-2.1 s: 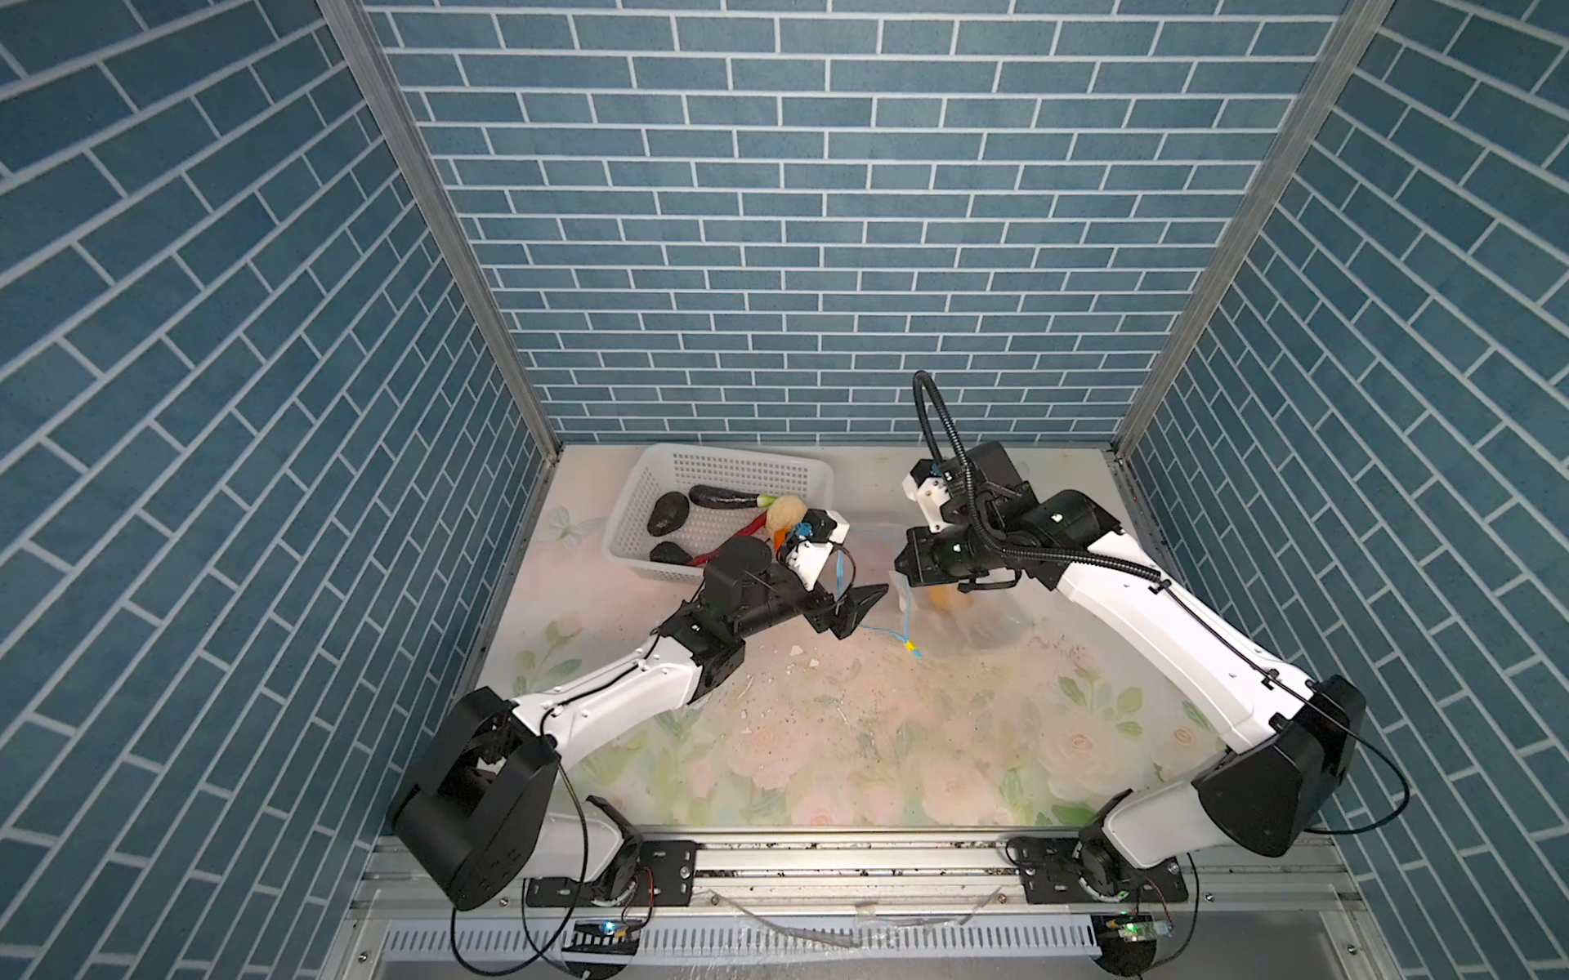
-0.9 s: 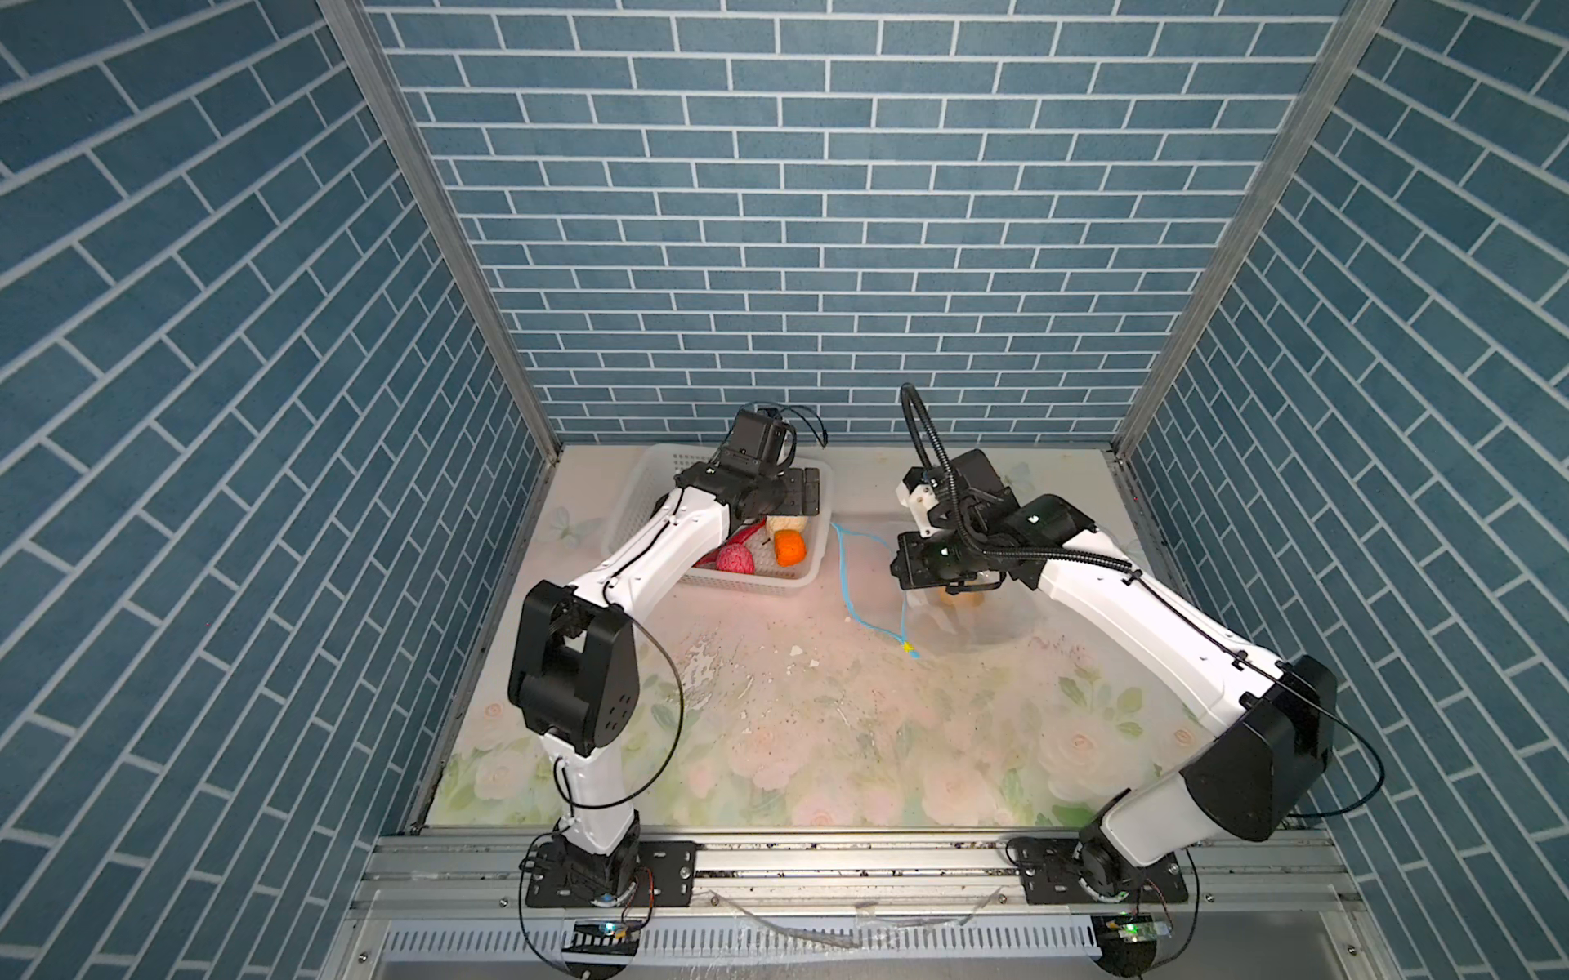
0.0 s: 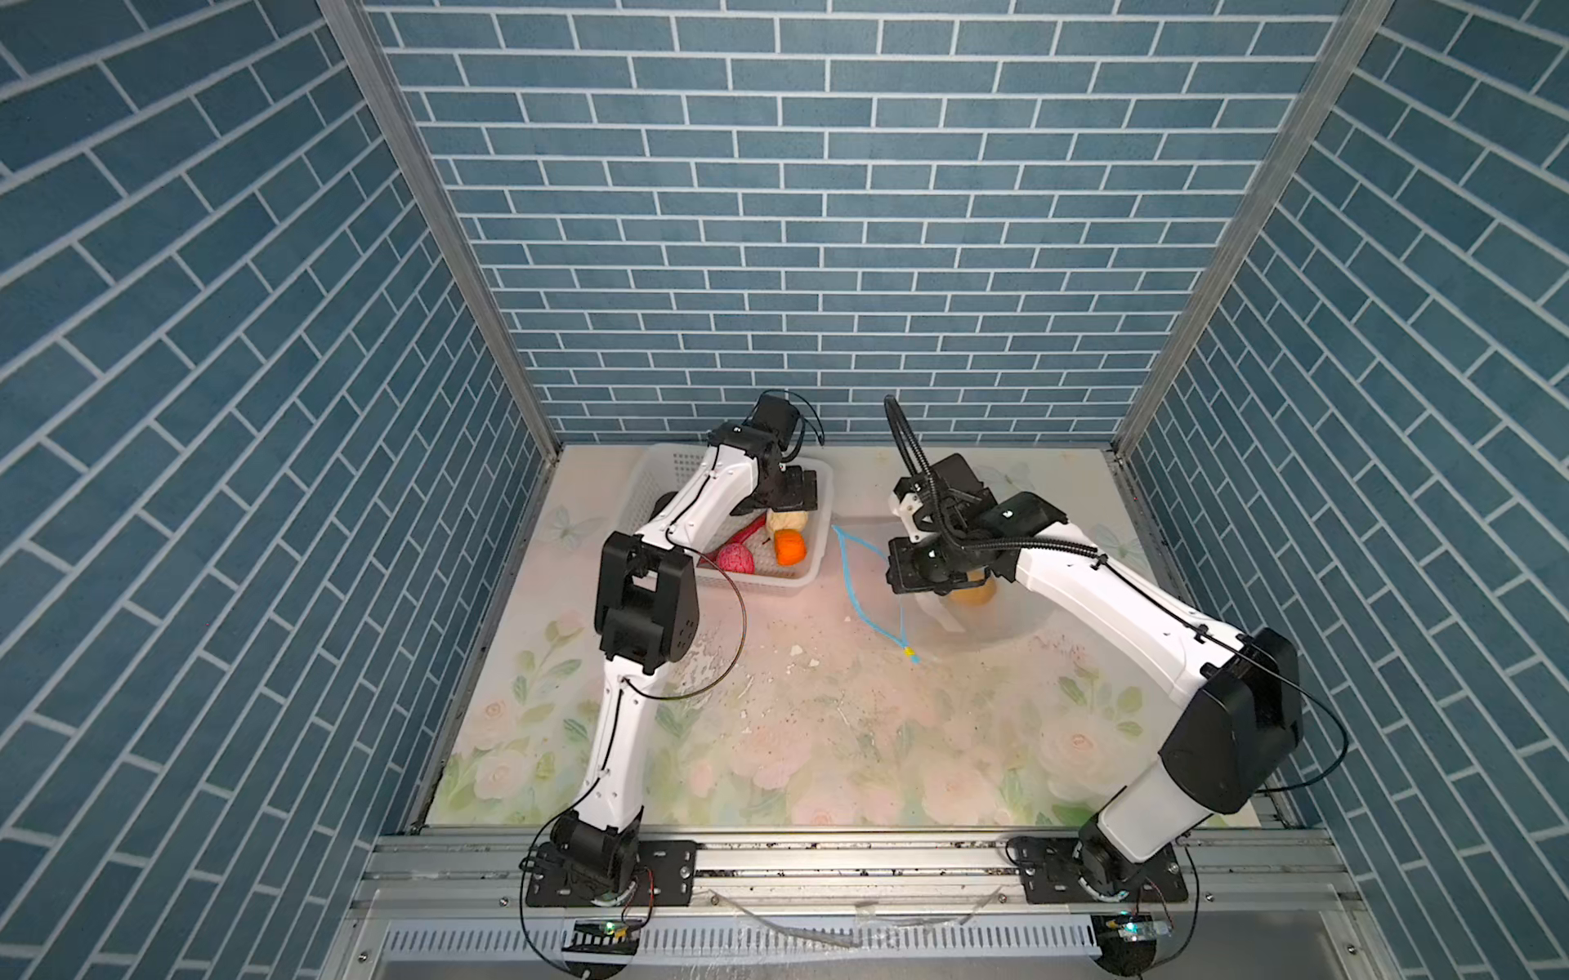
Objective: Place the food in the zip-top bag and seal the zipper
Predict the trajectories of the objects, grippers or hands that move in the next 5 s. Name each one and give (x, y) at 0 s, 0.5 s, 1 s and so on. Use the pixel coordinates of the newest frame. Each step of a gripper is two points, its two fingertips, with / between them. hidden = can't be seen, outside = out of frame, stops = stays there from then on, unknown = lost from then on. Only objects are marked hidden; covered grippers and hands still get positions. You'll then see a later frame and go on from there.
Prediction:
robot's left gripper: (754, 507)/(807, 503) (752, 506)/(804, 501) (755, 511)/(807, 506) (756, 517)/(806, 512) (755, 517)/(806, 513) (752, 519)/(803, 516) (750, 519)/(789, 517) (753, 519)/(788, 517) (748, 506)/(783, 503) (764, 519)/(799, 510) (793, 538)/(823, 518)

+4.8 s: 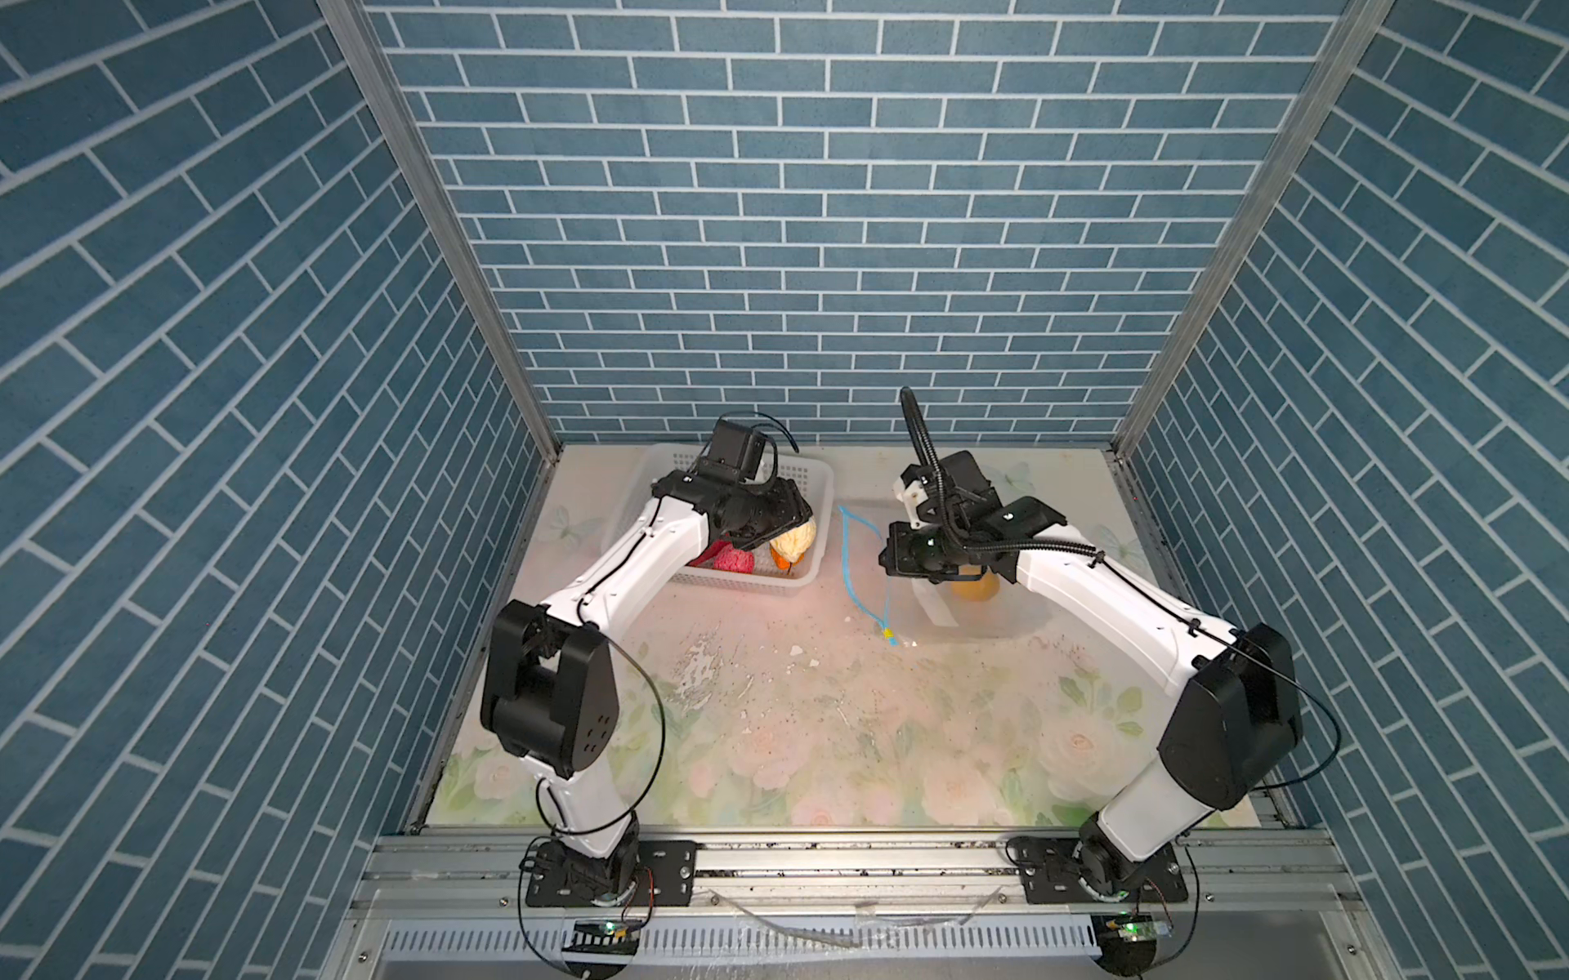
pale yellow pear: (792, 537) (822, 542) (842, 541) (847, 543) (846, 549) (846, 552) (852, 558) (886, 579) (927, 583) stops
robot's left gripper: (778, 529)/(810, 513) (809, 541)/(837, 517) (826, 532)/(852, 507) (827, 538)/(853, 514) (828, 542)/(854, 518) (828, 543)/(855, 520) (829, 545)/(855, 522) (826, 548)/(860, 519) (825, 547)/(861, 518) (793, 526)/(838, 501) (731, 506)/(788, 489)

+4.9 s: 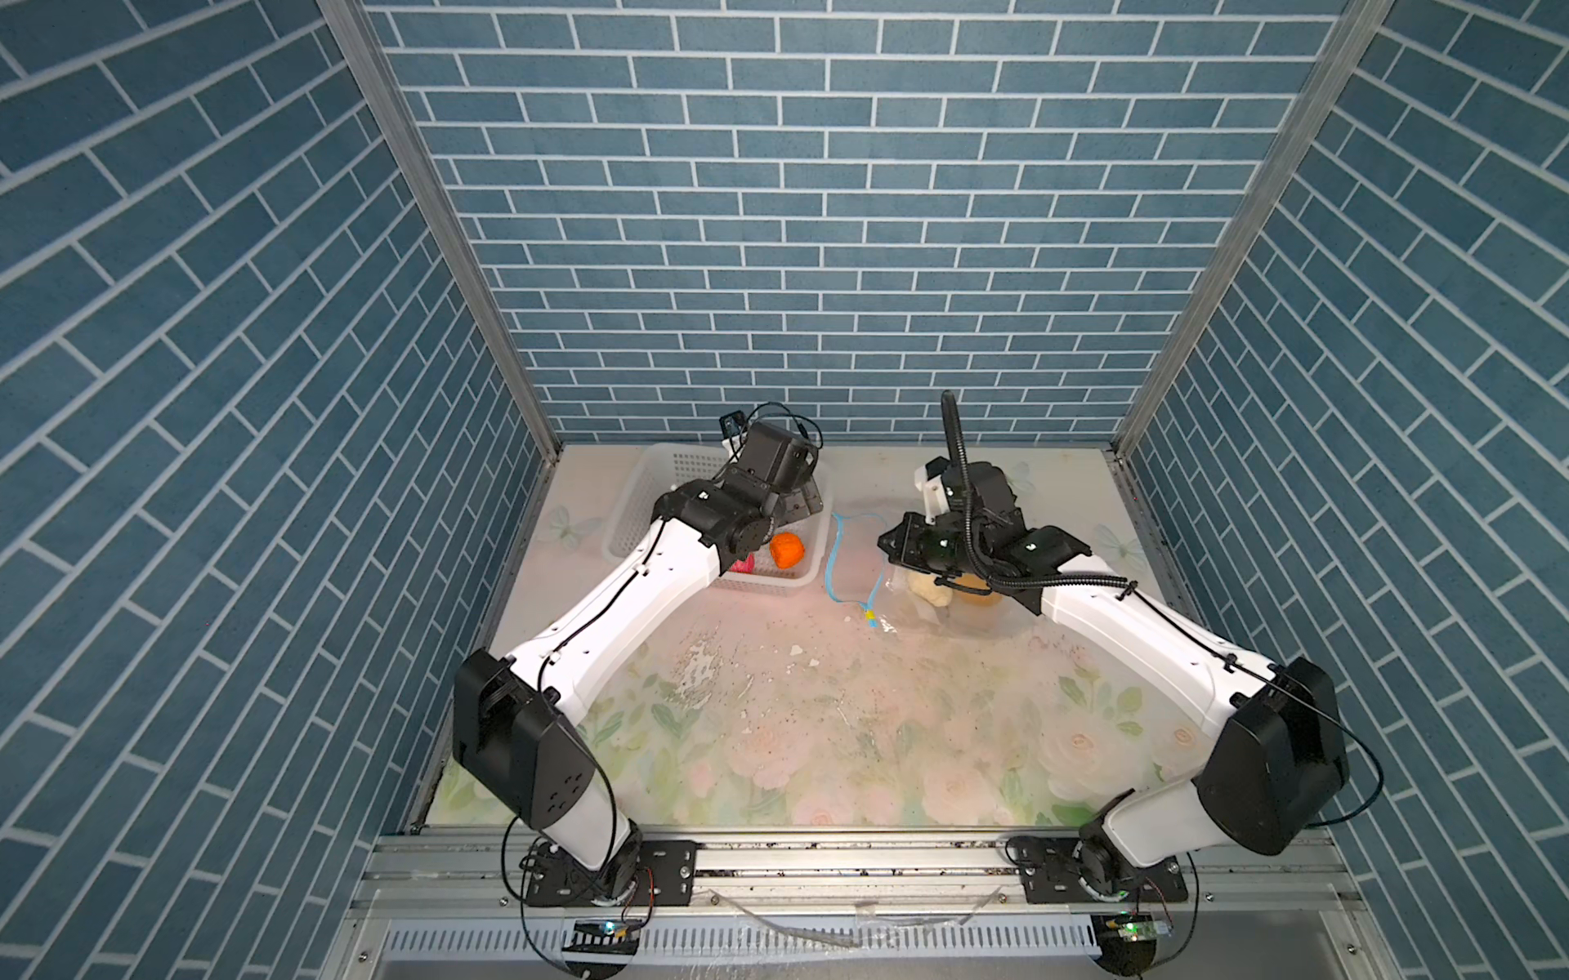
robot's left gripper: (745, 503)/(801, 484) (711, 517)/(765, 511) (693, 537)/(746, 535) (700, 556)/(751, 551) (709, 568)/(760, 563) (702, 569)/(755, 565) (699, 575)/(755, 570) (708, 579)/(752, 574) (716, 580)/(752, 575) (722, 576)/(757, 571) (727, 560)/(761, 554)
robot's right gripper: (880, 541)/(882, 542) (879, 541)/(881, 542) (877, 542)/(879, 543) (876, 546)/(878, 547) (878, 558)/(880, 558) (877, 570)/(879, 570) stops

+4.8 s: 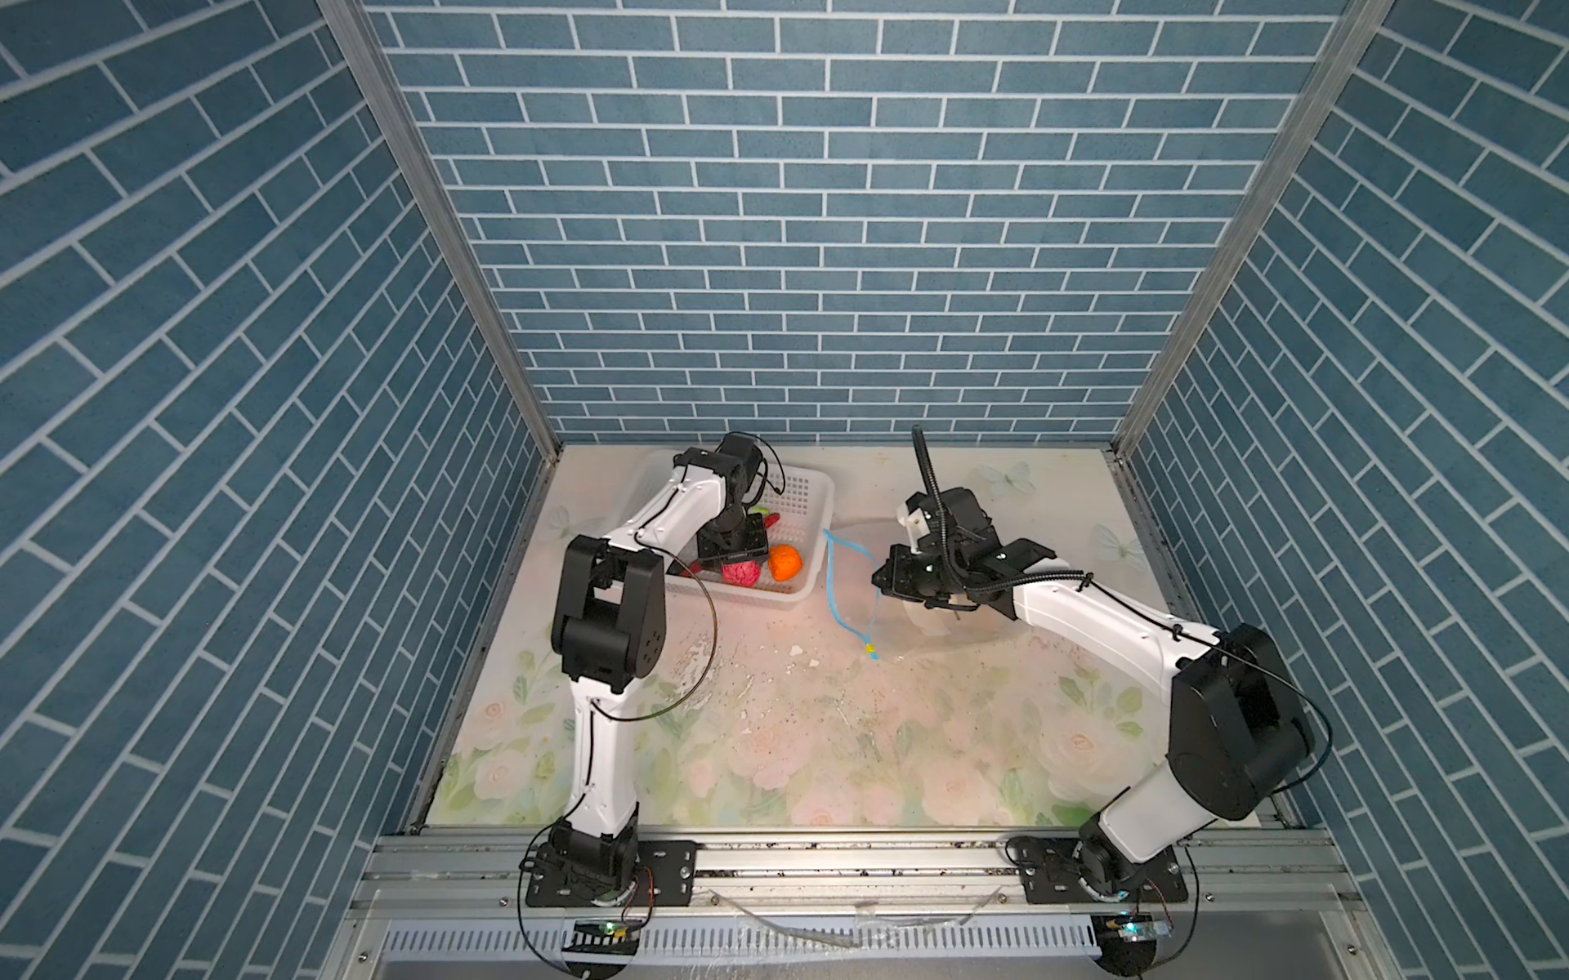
clear zip-top bag with blue zipper: (929, 586) (931, 584) (933, 582) (937, 575) (947, 558) stops
pink-red fruit: (740, 573) (748, 566) (755, 559) (764, 552) (786, 544) (825, 534) (858, 524) (868, 532) (873, 537) (875, 547) (878, 557)
robot's left gripper: (724, 569)/(758, 563) (731, 561)/(764, 553) (743, 562)/(775, 551) (746, 555)/(778, 543) (760, 545)/(792, 533) (813, 529)/(843, 519) (839, 527)/(869, 516) (851, 539)/(880, 527) (856, 540)/(885, 529) (859, 545)/(887, 534) (867, 560)/(896, 551)
robot's right gripper: (874, 579)/(876, 580) (873, 581)/(875, 582) (872, 581)/(874, 581) (888, 561)/(890, 562) (909, 528)/(911, 529) (904, 515)/(906, 516) stops

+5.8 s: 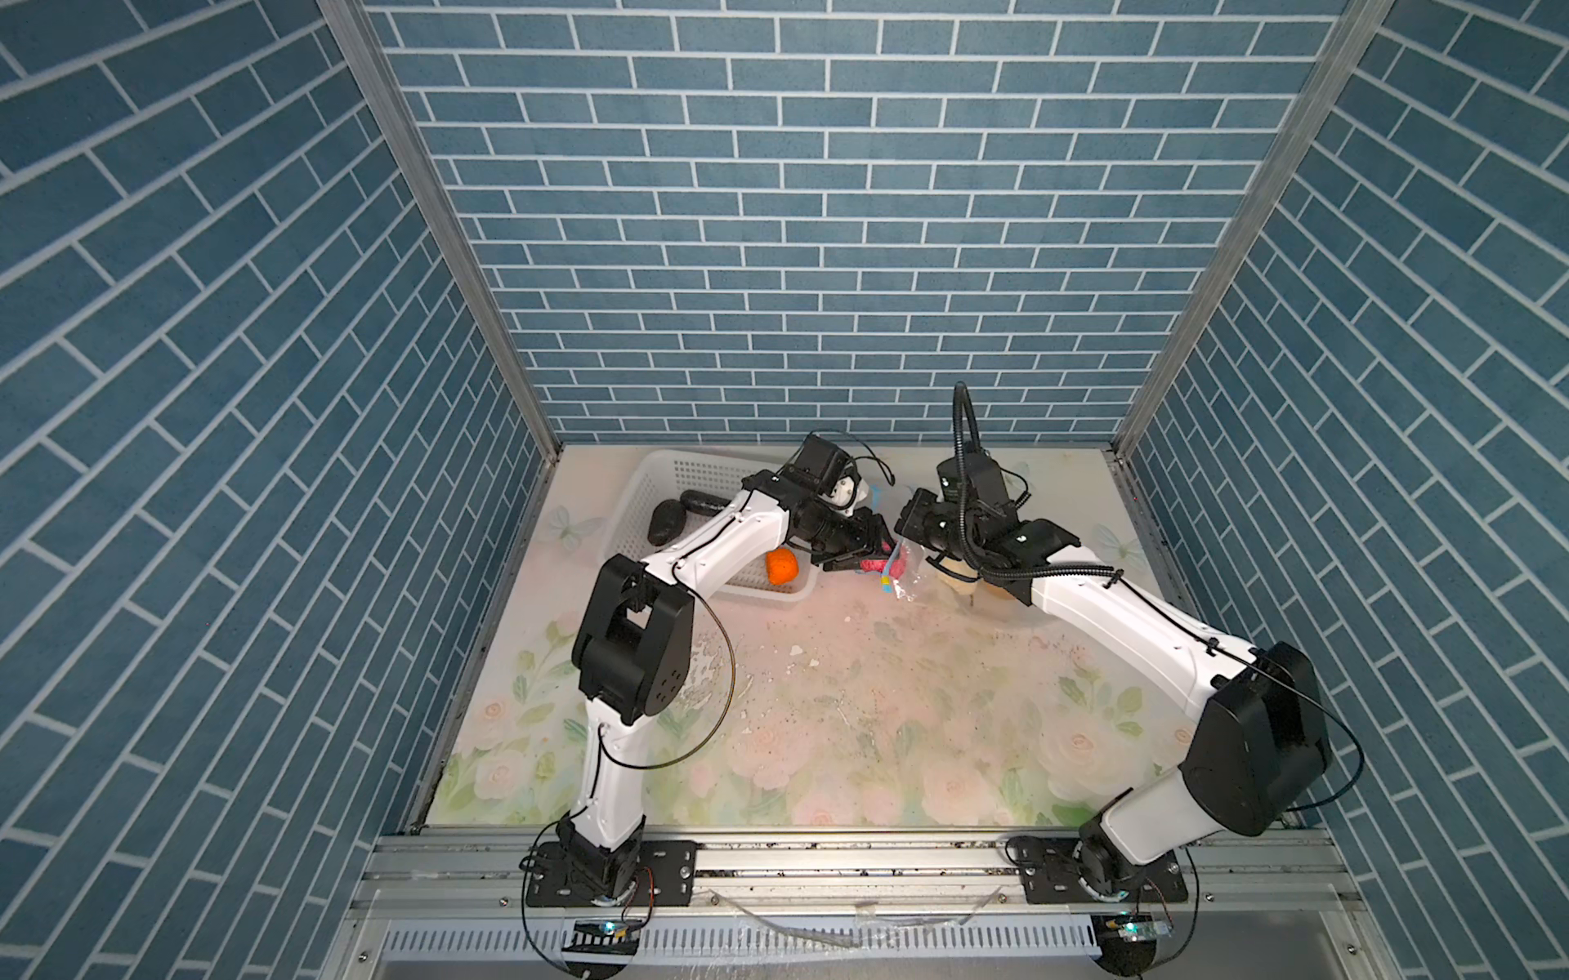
pink-red fruit: (880, 559) (883, 559) (919, 566) stops
robot's left gripper: (869, 563)/(898, 555) (868, 564)/(901, 555) (867, 564)/(902, 554) (865, 564)/(901, 554) (832, 522)/(871, 515) (760, 504)/(803, 497) (748, 534)/(790, 527) (750, 544)/(792, 537) (758, 555)/(799, 549) (754, 573)/(797, 567) (755, 573)/(789, 569)

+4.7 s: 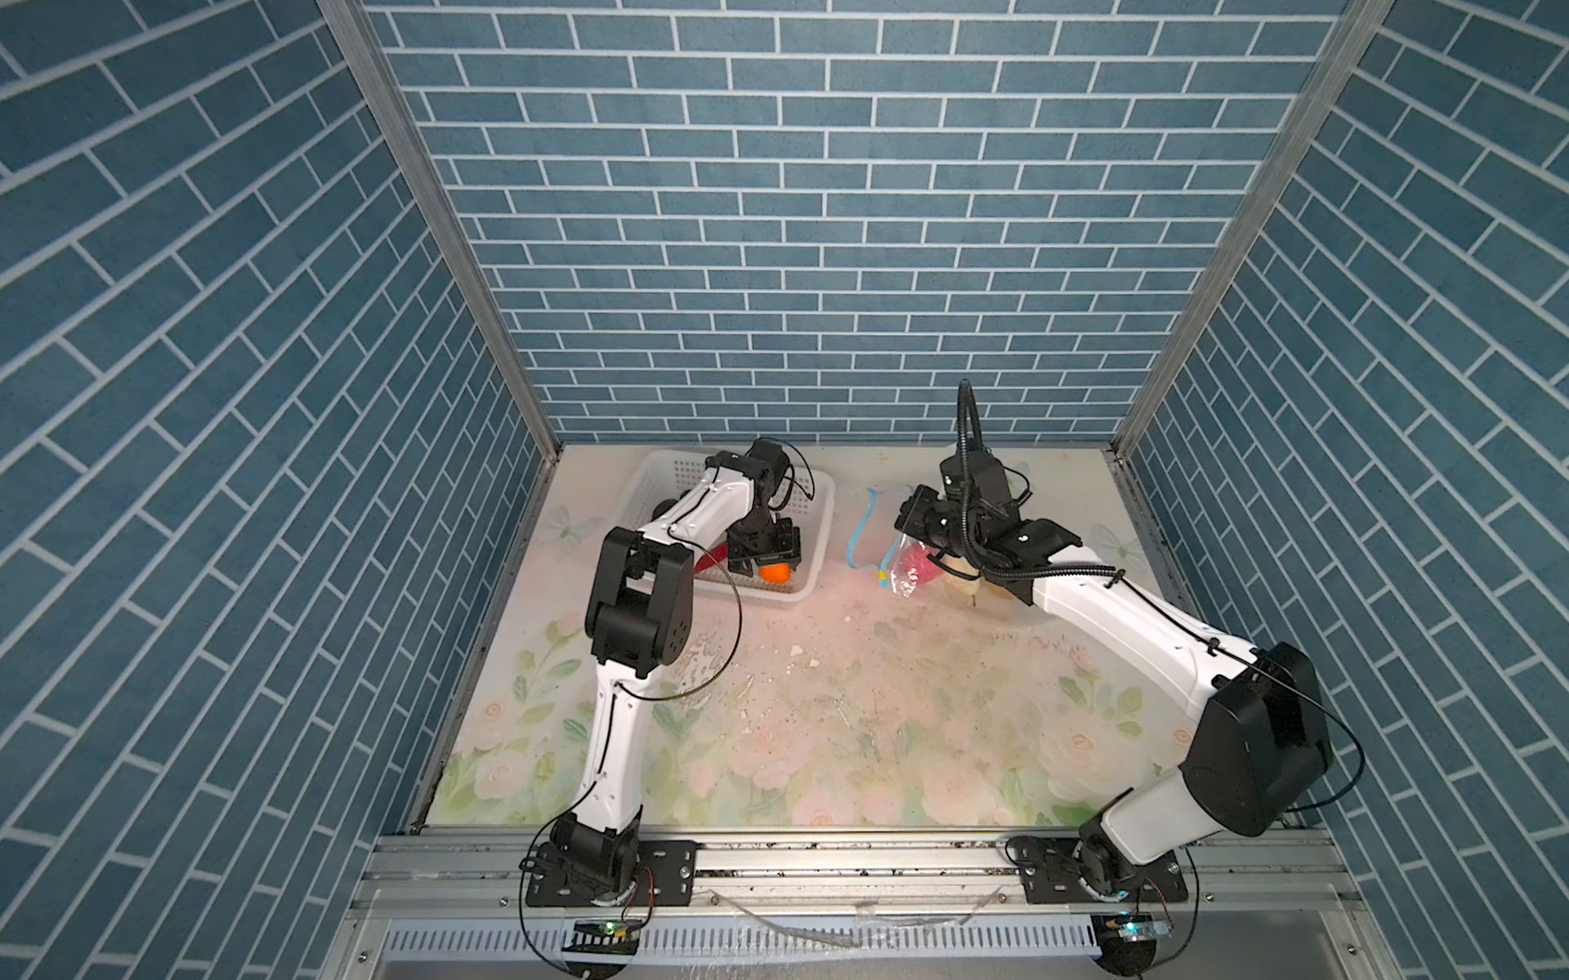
bright orange fruit: (775, 568) (770, 571) (767, 568) (770, 560) (784, 542) (817, 521) (838, 514) (858, 511) (875, 513) (878, 521) (880, 529)
robot's left gripper: (755, 574)/(795, 568) (756, 573)/(789, 569) (757, 573)/(786, 569) (759, 563)/(786, 558) (776, 549)/(800, 541) (815, 527)/(831, 517) (839, 519)/(853, 511) (853, 516)/(867, 508) (873, 519)/(888, 512) (880, 523)/(896, 518) (877, 534)/(897, 528)

